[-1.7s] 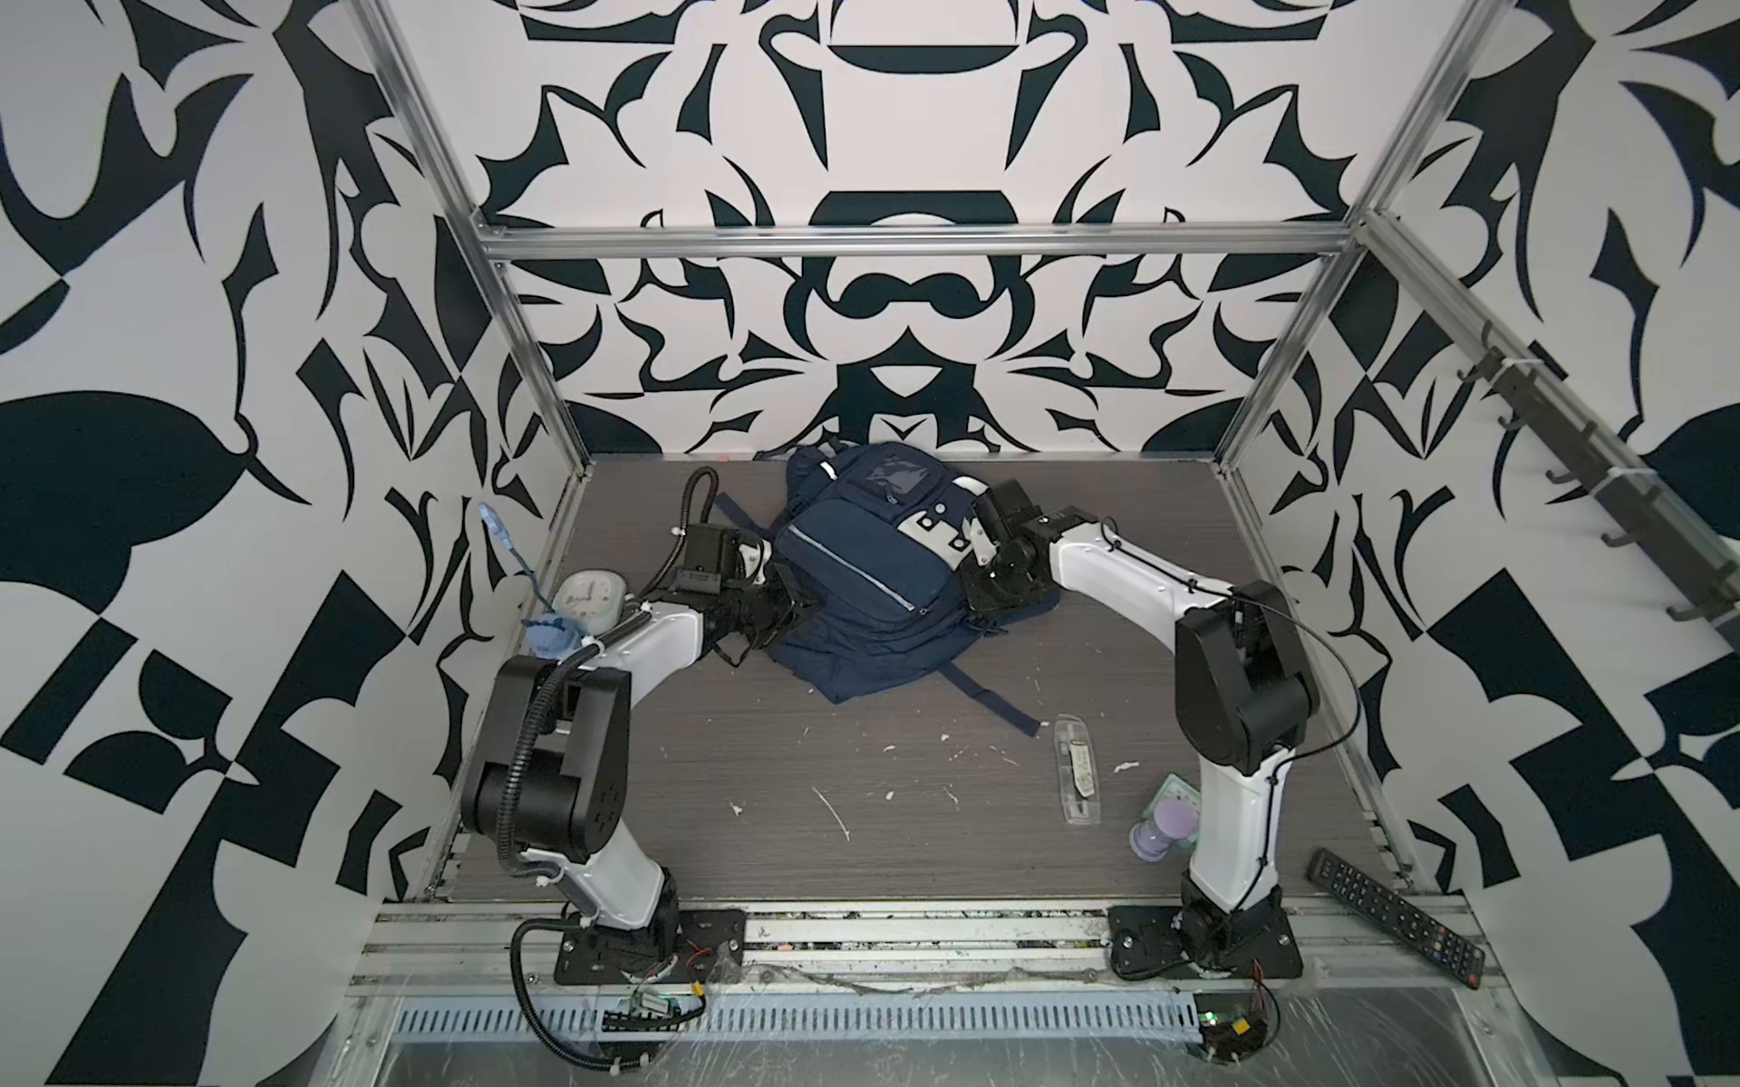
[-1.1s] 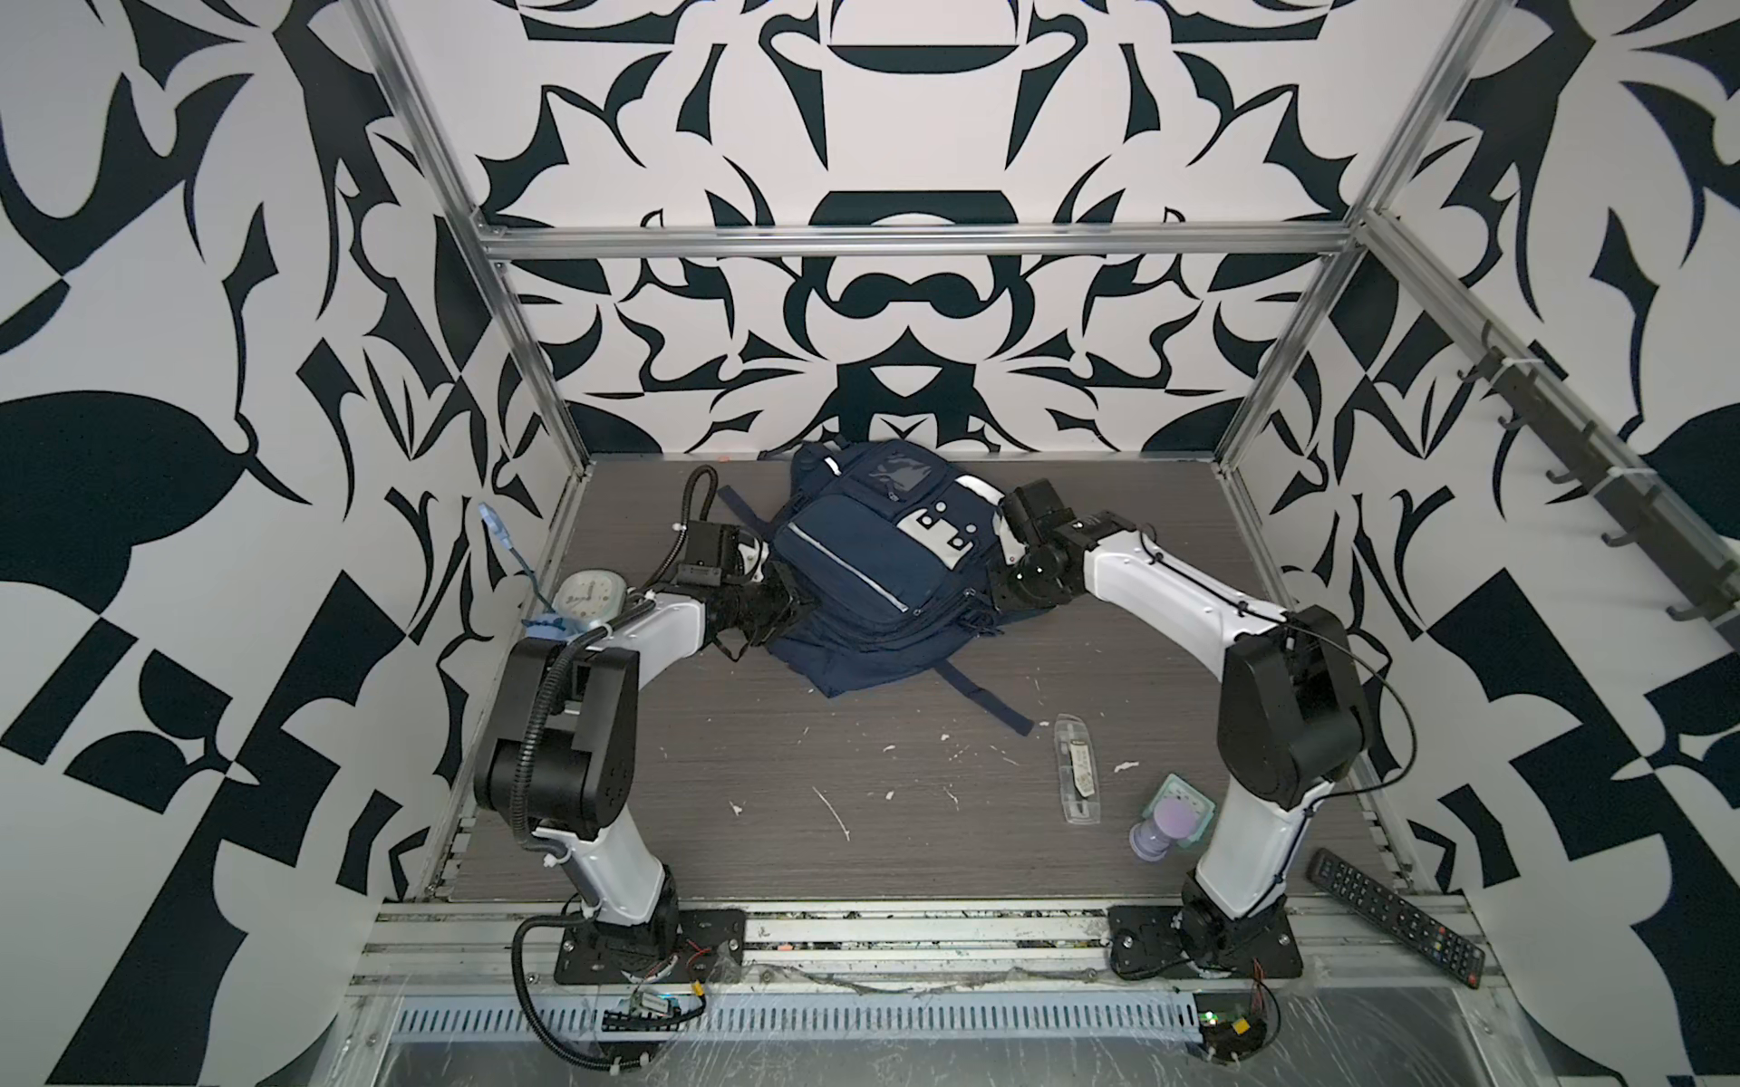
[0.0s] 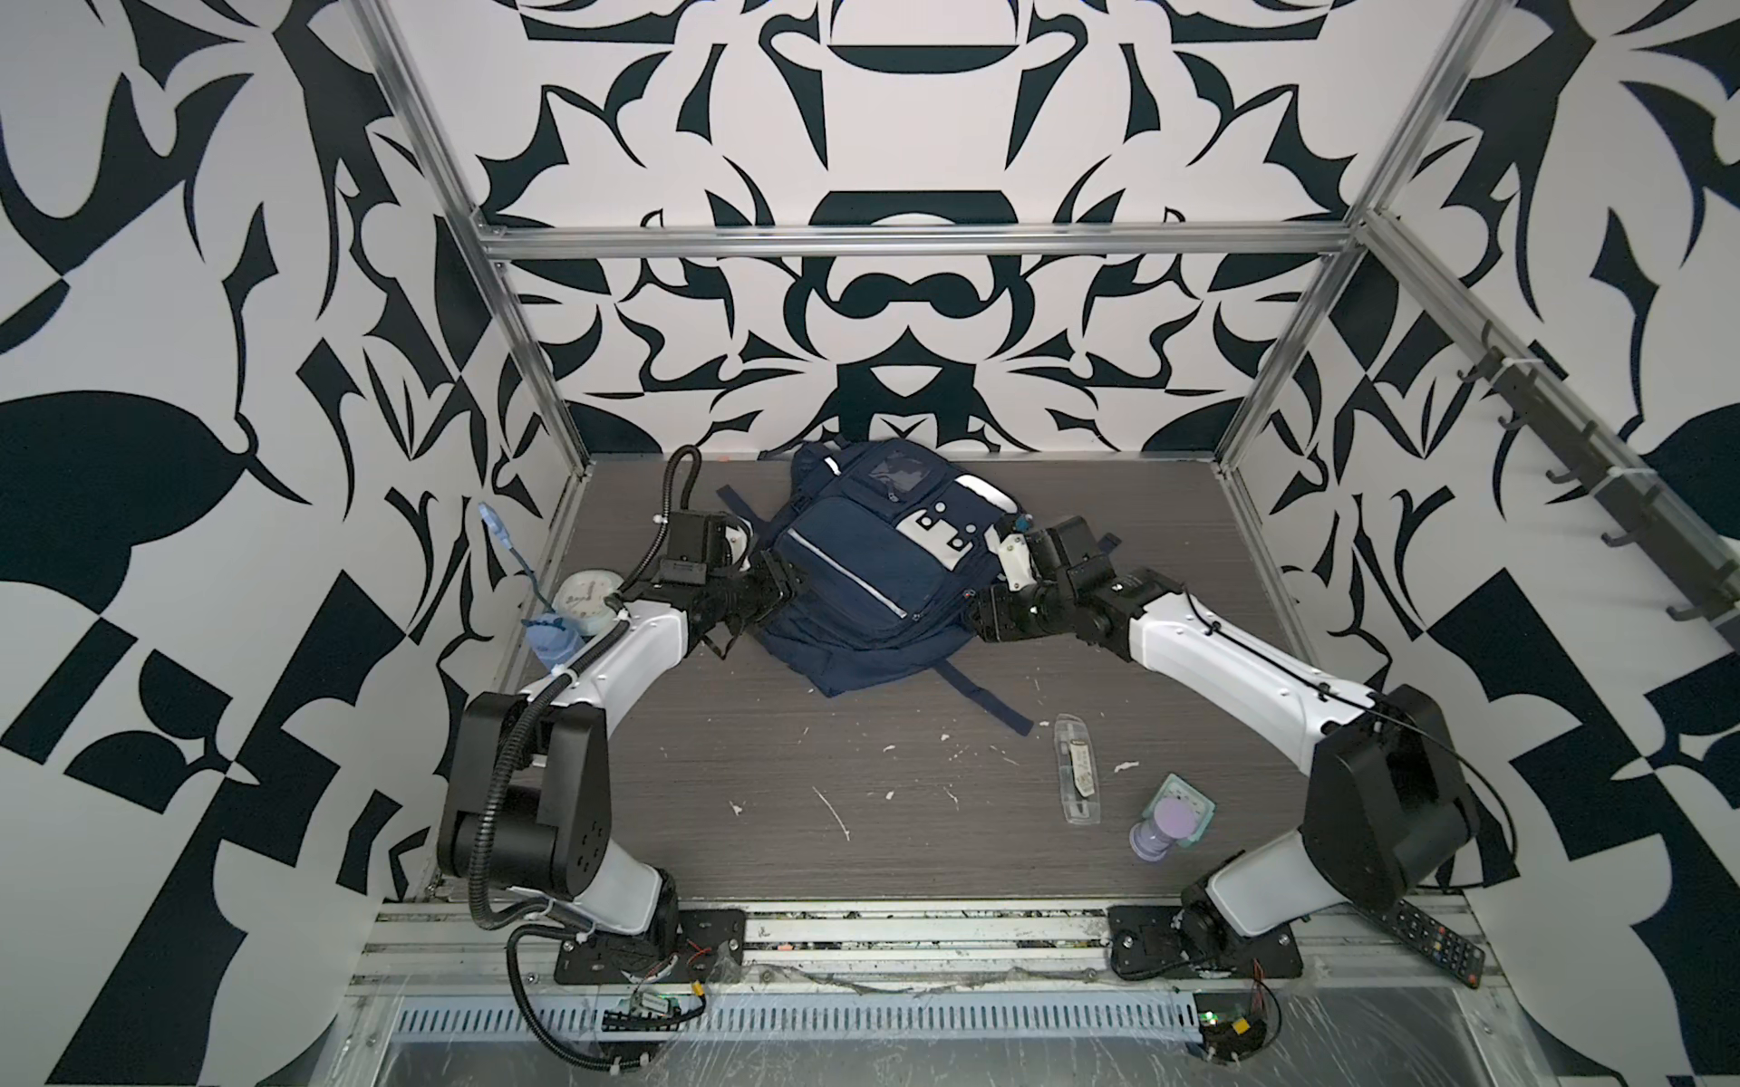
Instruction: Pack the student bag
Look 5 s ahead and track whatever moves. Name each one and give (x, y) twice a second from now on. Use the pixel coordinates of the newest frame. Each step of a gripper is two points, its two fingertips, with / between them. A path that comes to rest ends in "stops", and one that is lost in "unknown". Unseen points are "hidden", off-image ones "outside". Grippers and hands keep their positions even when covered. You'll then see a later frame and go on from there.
left gripper: (788, 592)/(791, 582) (833, 598)/(836, 587) (844, 617)/(849, 606) (842, 631)/(847, 620) (840, 628)/(845, 617) (832, 622)/(837, 611) (830, 617)/(836, 606) (830, 612)/(836, 601) stops
right gripper: (965, 617)/(971, 630) (952, 613)/(957, 627) (928, 602)/(934, 614) (911, 597)/(917, 608) (911, 633)/(916, 644) (916, 630)/(922, 641) (916, 608)/(922, 619) (914, 597)/(920, 608) (911, 619)/(916, 630) (918, 640)/(924, 651) (926, 631)/(933, 642)

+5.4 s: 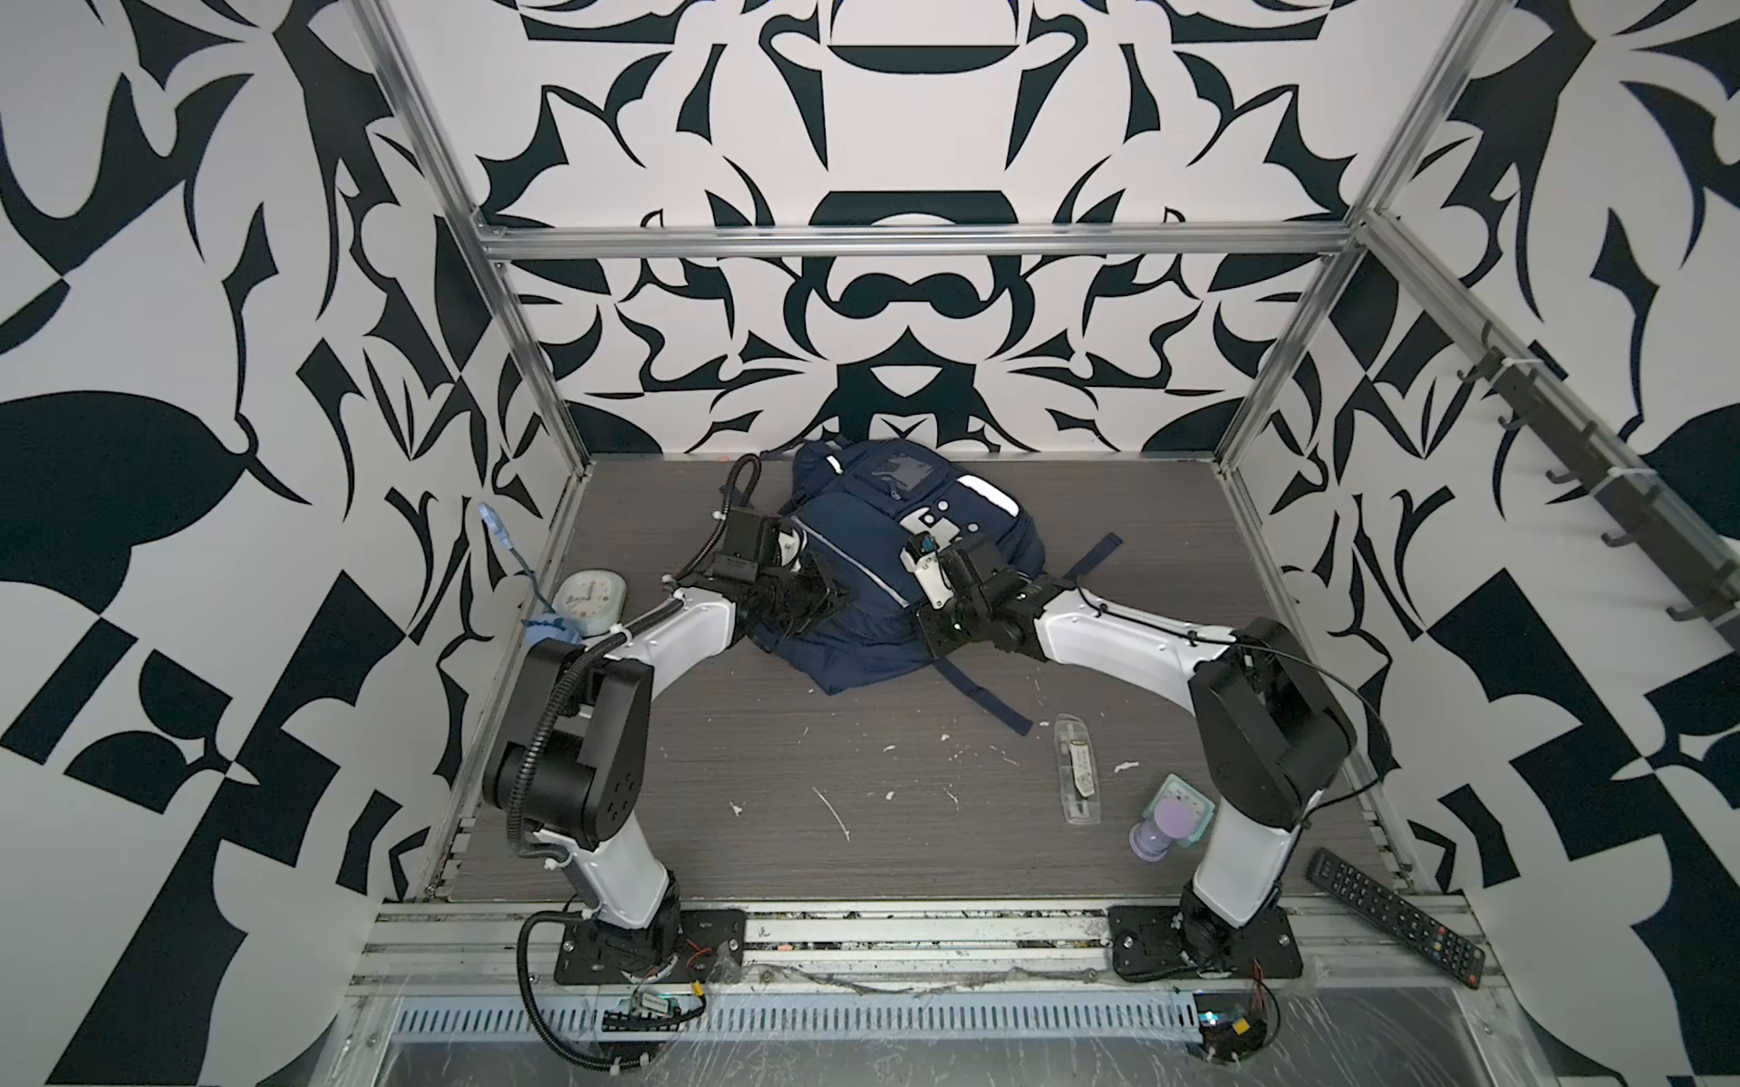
navy blue backpack: (889, 563) (895, 564) (903, 565) (910, 567) (916, 582) (921, 591) (897, 596) (881, 598) (881, 598) (891, 592) (912, 585)
left gripper: (832, 603)/(837, 592) (834, 605)/(840, 595) (833, 609)/(838, 598) (823, 607)/(828, 596) (814, 582)/(819, 572) (807, 576)/(812, 565) (780, 613)/(786, 602) (765, 630)/(771, 620) (768, 625)/(773, 614) (788, 630)/(793, 620) (819, 634)/(825, 623)
right gripper: (919, 633)/(927, 644) (917, 638)/(925, 648) (901, 648)/(910, 659) (870, 659)/(881, 669) (892, 680)/(903, 691) (908, 690)/(918, 701) (911, 682)/(922, 693) (893, 675)/(904, 686) (859, 661)/(870, 672) (854, 638)/(865, 648) (886, 636)/(897, 645)

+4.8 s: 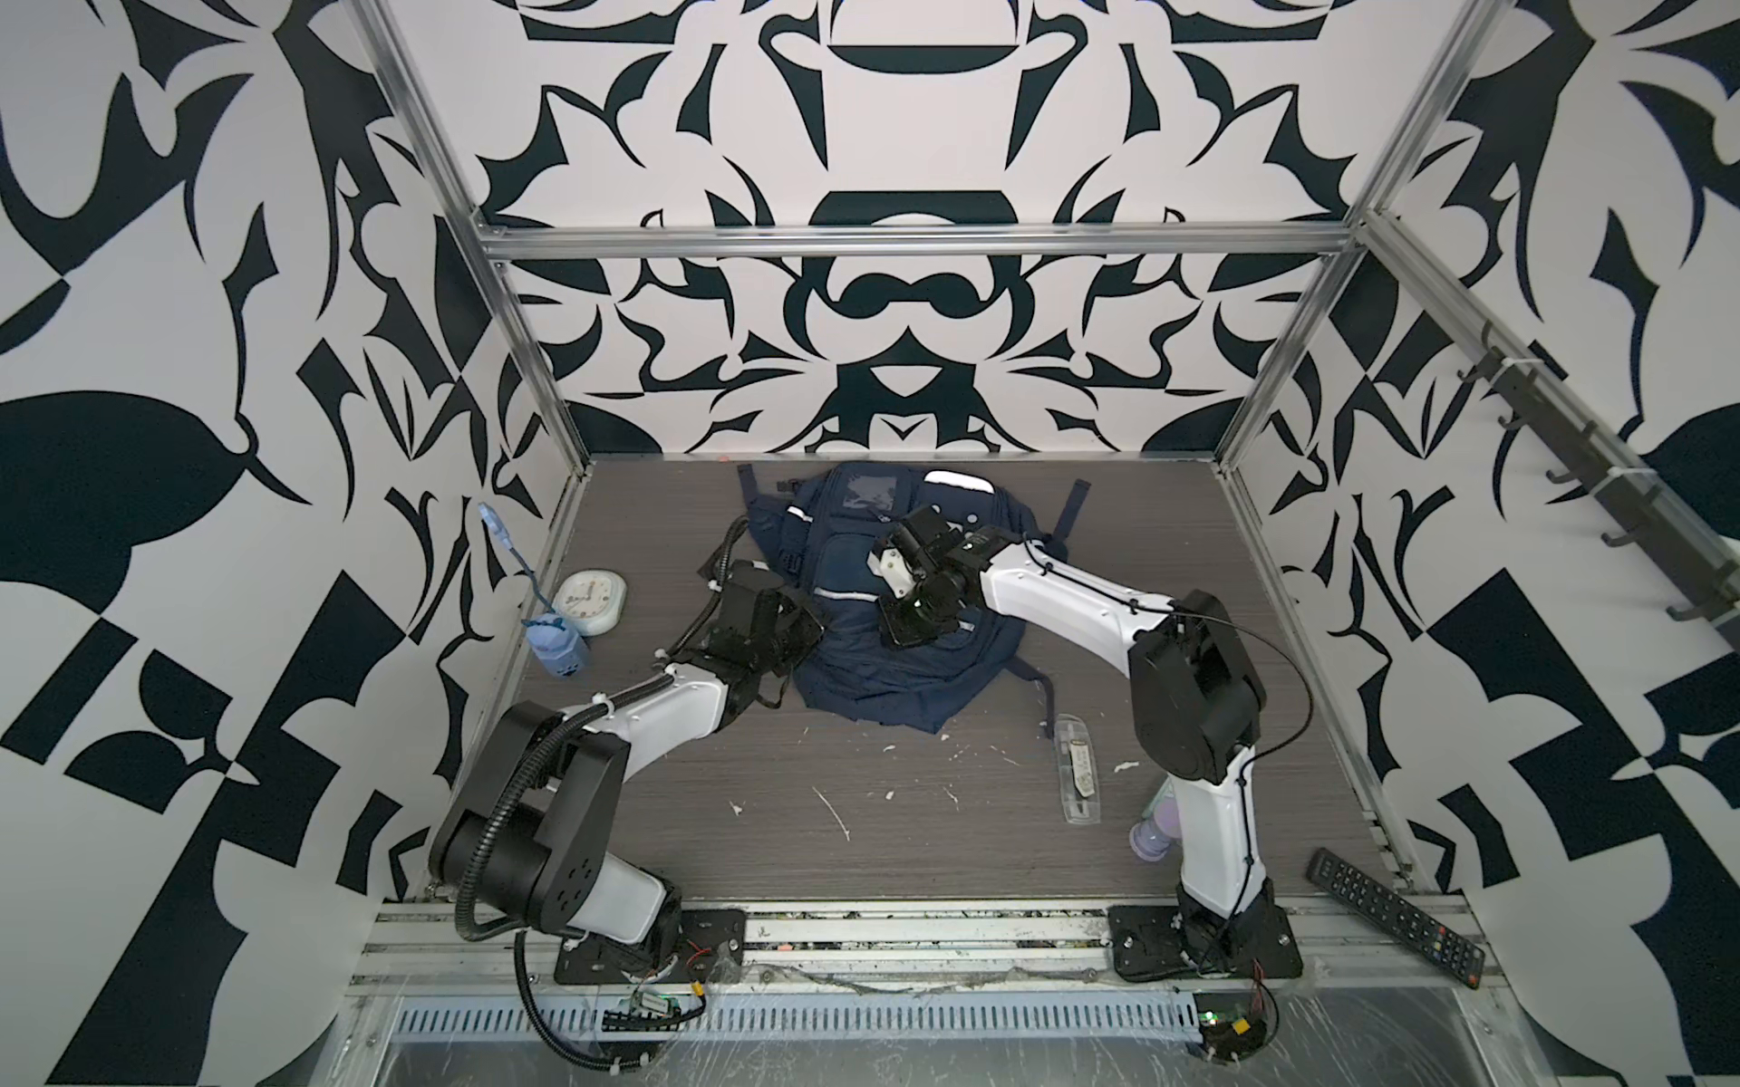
navy blue backpack: (905, 584) (922, 585) (939, 587) (952, 589) (954, 590) (902, 592) (896, 593) (904, 594) (913, 594) (925, 590) (929, 590)
left gripper: (816, 639)/(821, 628) (825, 627)/(830, 616) (834, 616)/(839, 605) (858, 587)/(863, 576) (856, 583)/(861, 572) (808, 613)/(813, 602) (806, 610)/(811, 600) (817, 599)/(823, 588) (832, 587)/(838, 576) (861, 575)/(866, 564) (880, 573)/(885, 563)
right gripper: (884, 633)/(895, 641) (889, 640)/(900, 649) (895, 647)/(906, 657) (903, 658)/(914, 669) (905, 658)/(916, 669) (894, 655)/(905, 666) (897, 661)/(908, 672) (903, 668)/(914, 679) (916, 673)/(927, 684) (955, 667)/(965, 677) (963, 664)/(974, 675)

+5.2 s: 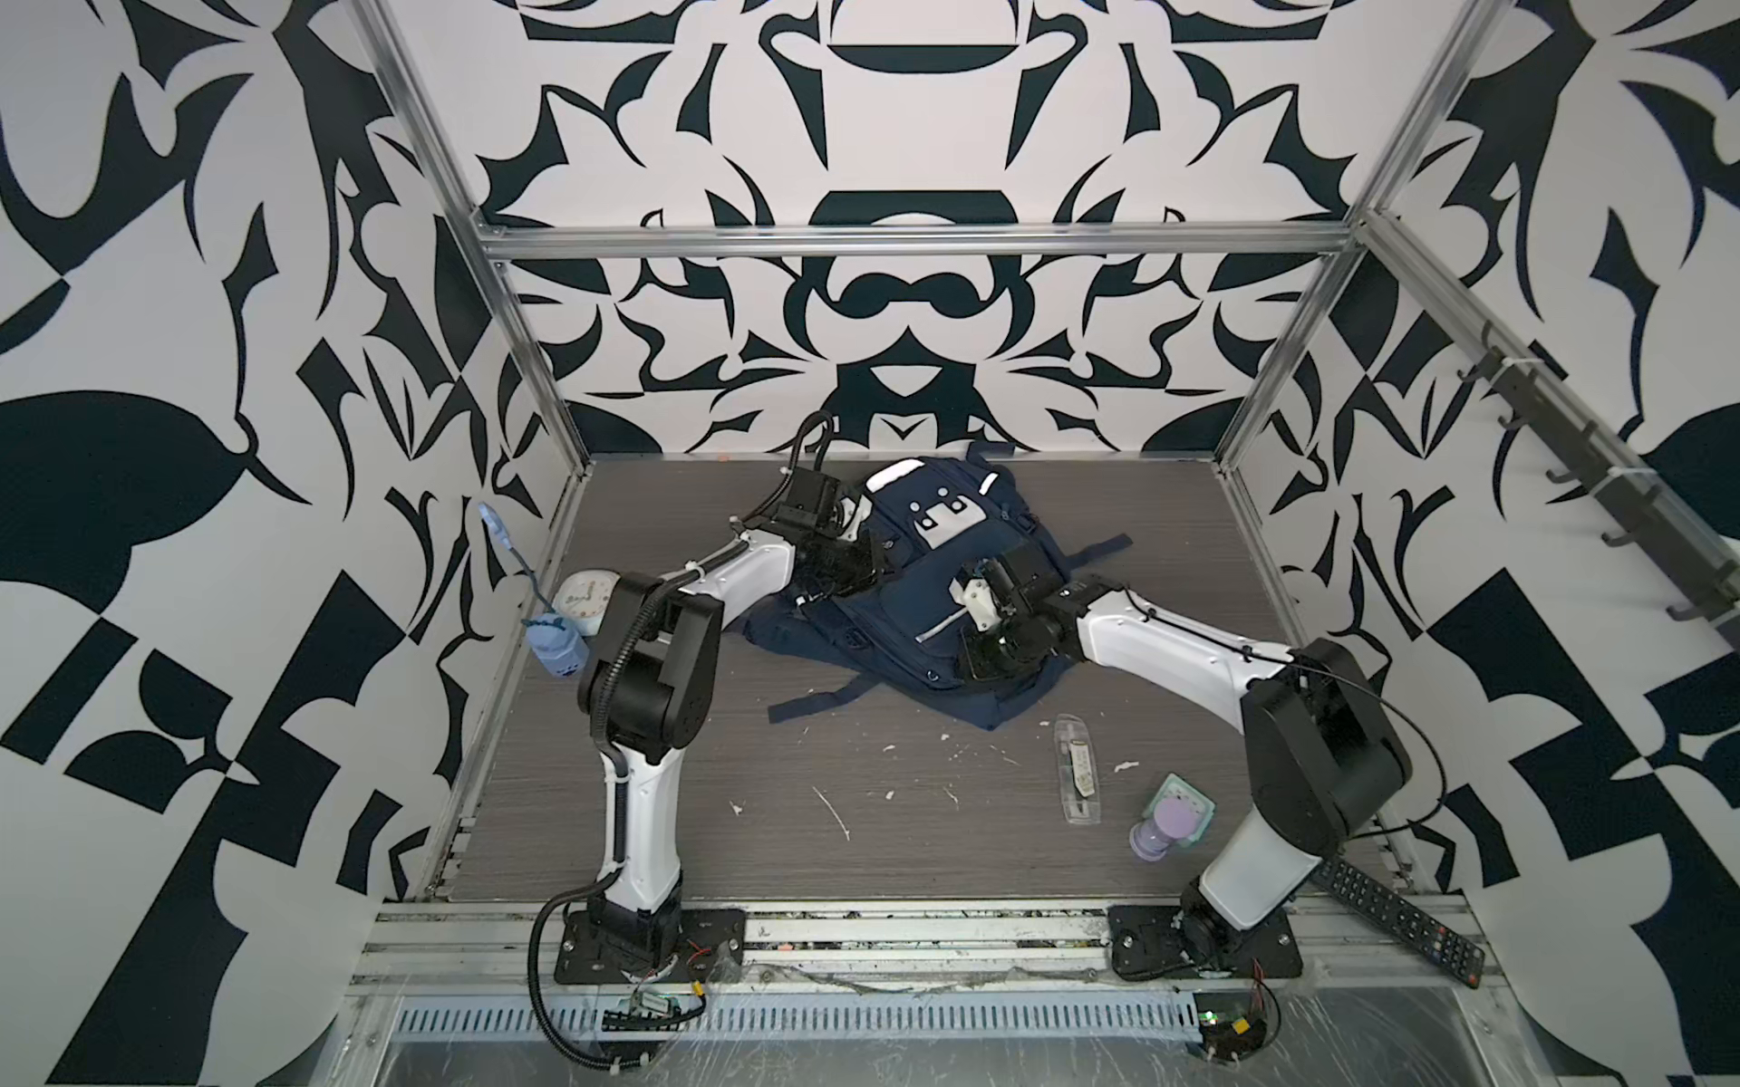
navy blue backpack: (930, 590) (927, 588) (917, 584) (909, 584) (899, 584) (889, 584) (886, 582) (889, 578) (874, 574) (862, 570) (860, 569)
left gripper: (886, 573)/(892, 563) (881, 572)/(886, 561) (866, 573)/(872, 562) (853, 580)/(859, 569) (853, 586)/(857, 575) (852, 592)/(855, 581) (855, 596)/(857, 585) (858, 596)/(861, 585) (841, 585)/(843, 574) (836, 581)/(839, 569) (884, 604)/(886, 586)
right gripper: (965, 663)/(976, 674) (931, 661)/(942, 672) (914, 658)/(925, 669) (913, 656)/(924, 667) (926, 646)/(937, 657) (938, 636)/(949, 647) (938, 635)/(949, 646) (923, 642)/(933, 653) (928, 633)/(937, 644) (944, 634)/(954, 644) (1001, 677)/(1019, 685)

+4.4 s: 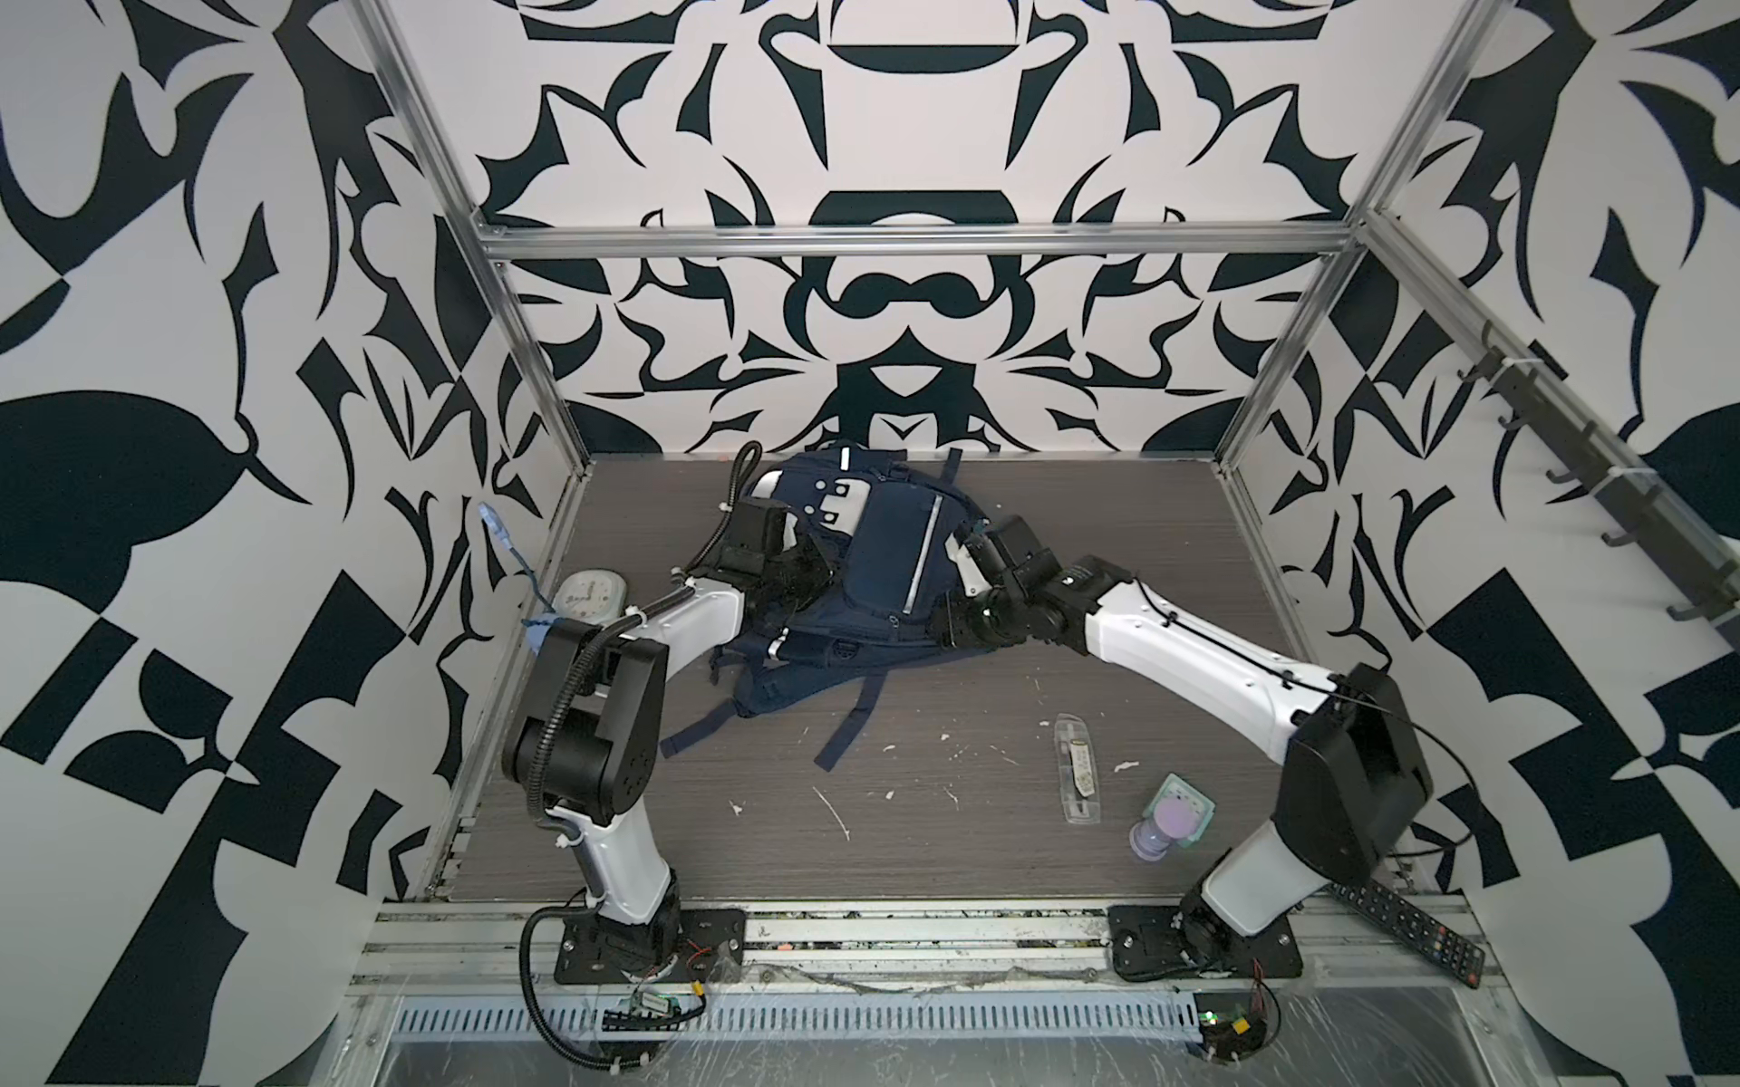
clear plastic stationery case: (1077, 769) (1077, 769) (1077, 769) (1077, 769) (1069, 769) (1025, 720) stops
left gripper: (826, 576)/(829, 565) (874, 599)/(877, 583) (922, 622)/(924, 601) (933, 665)/(936, 646) (938, 677)/(941, 658) (938, 679)/(941, 660) (962, 726)/(971, 707) (979, 718)/(993, 707) (995, 710)/(1015, 707) (1009, 704)/(1034, 707) (1011, 706)/(1035, 709)
right gripper: (932, 625)/(941, 636) (990, 669)/(1006, 677) (1047, 712)/(1071, 717) (1049, 741)/(1089, 747) (1052, 745)/(1079, 747) (1011, 696)/(1036, 701) (1003, 688)/(1028, 693) (1036, 683)/(1055, 692) (1069, 678)/(1082, 691) (1095, 674)/(1104, 691) (1094, 676)/(1102, 692)

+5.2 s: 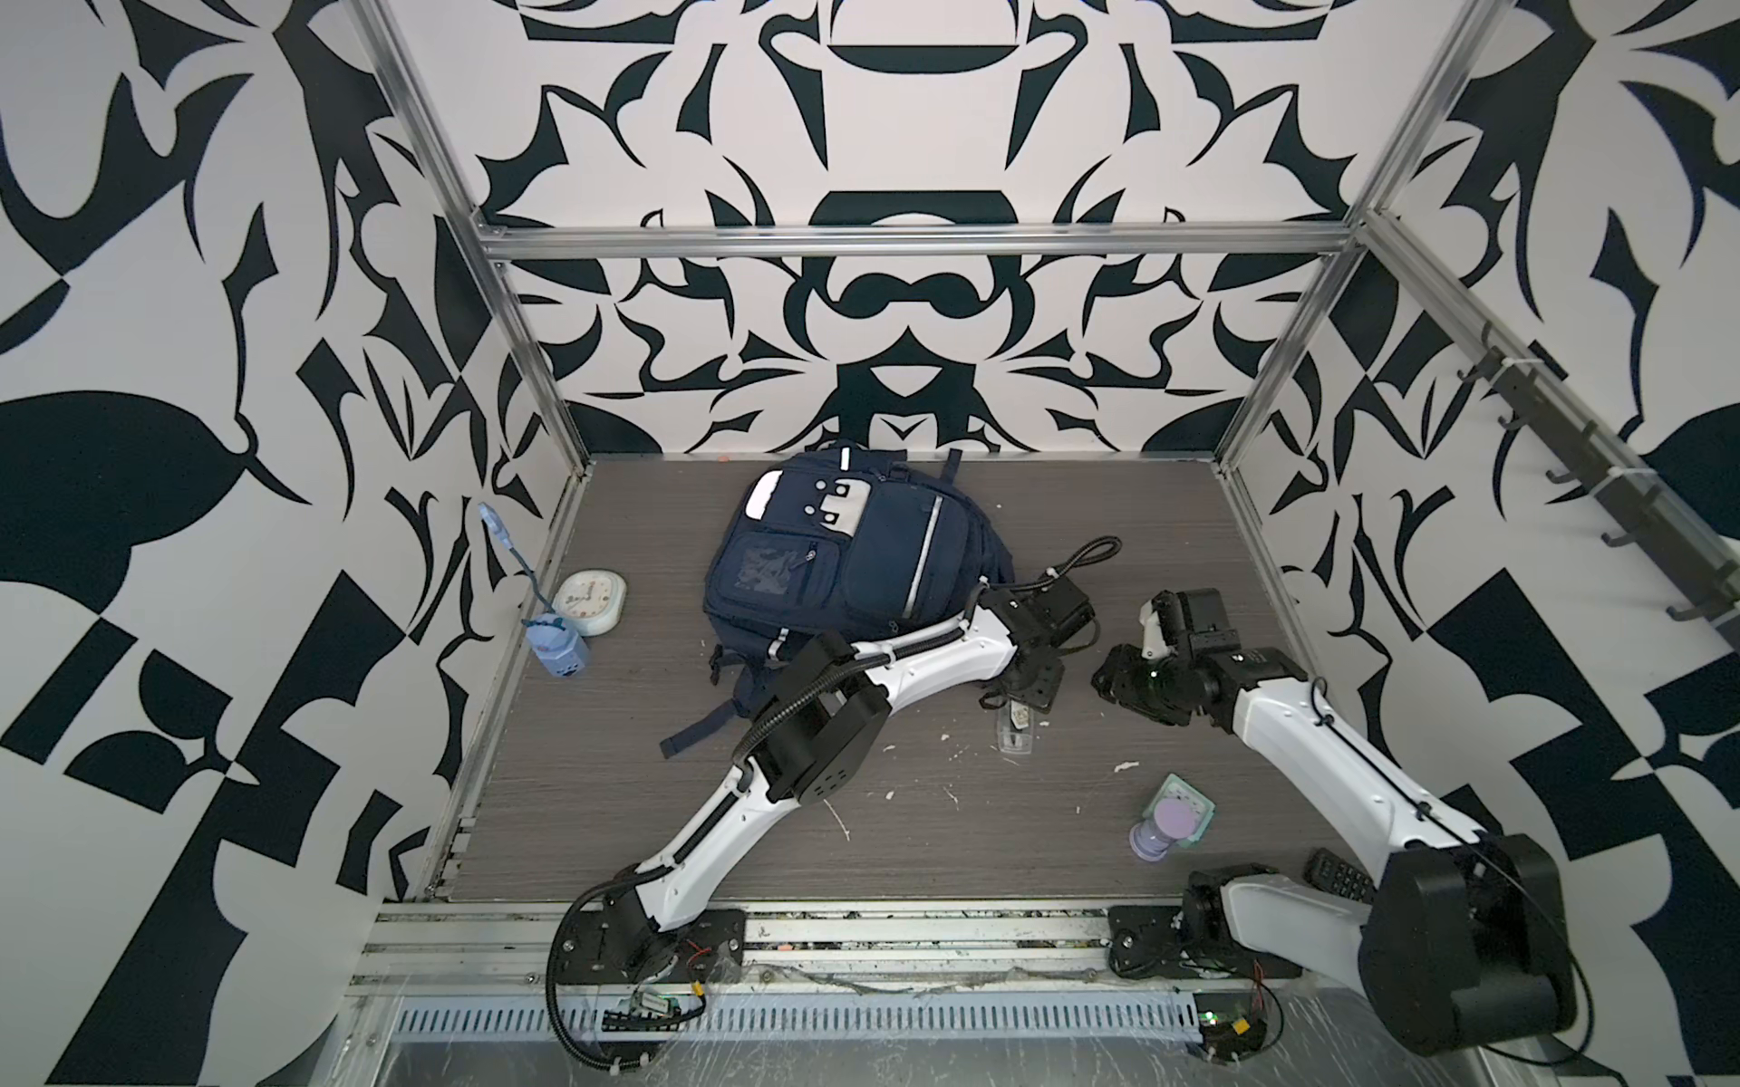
clear plastic stationery case: (1017, 709) (1013, 709) (1010, 709) (1006, 709) (1011, 709) (1014, 712) (1031, 675) (1040, 638) (1037, 616) (1028, 609) (988, 582)
left gripper: (1011, 707)/(1036, 709) (1008, 700)/(1033, 702) (1004, 694)/(1030, 695) (1000, 688)/(1028, 688) (998, 685)/(1025, 685) (998, 685)/(1025, 685) (993, 634)/(1013, 627) (978, 608)/(994, 600) (961, 614)/(975, 614) (950, 598)/(961, 601) (924, 576)/(935, 579)
right gripper: (1093, 677)/(1101, 693) (1067, 687)/(1076, 702) (1040, 697)/(1050, 711) (1014, 707)/(1025, 720) (1003, 709)/(1014, 722) (1006, 709)/(1017, 723) (1025, 674)/(1030, 689) (1035, 639)/(1037, 654) (1032, 619)/(1035, 632) (1023, 610)/(1027, 624) (986, 583)/(991, 596)

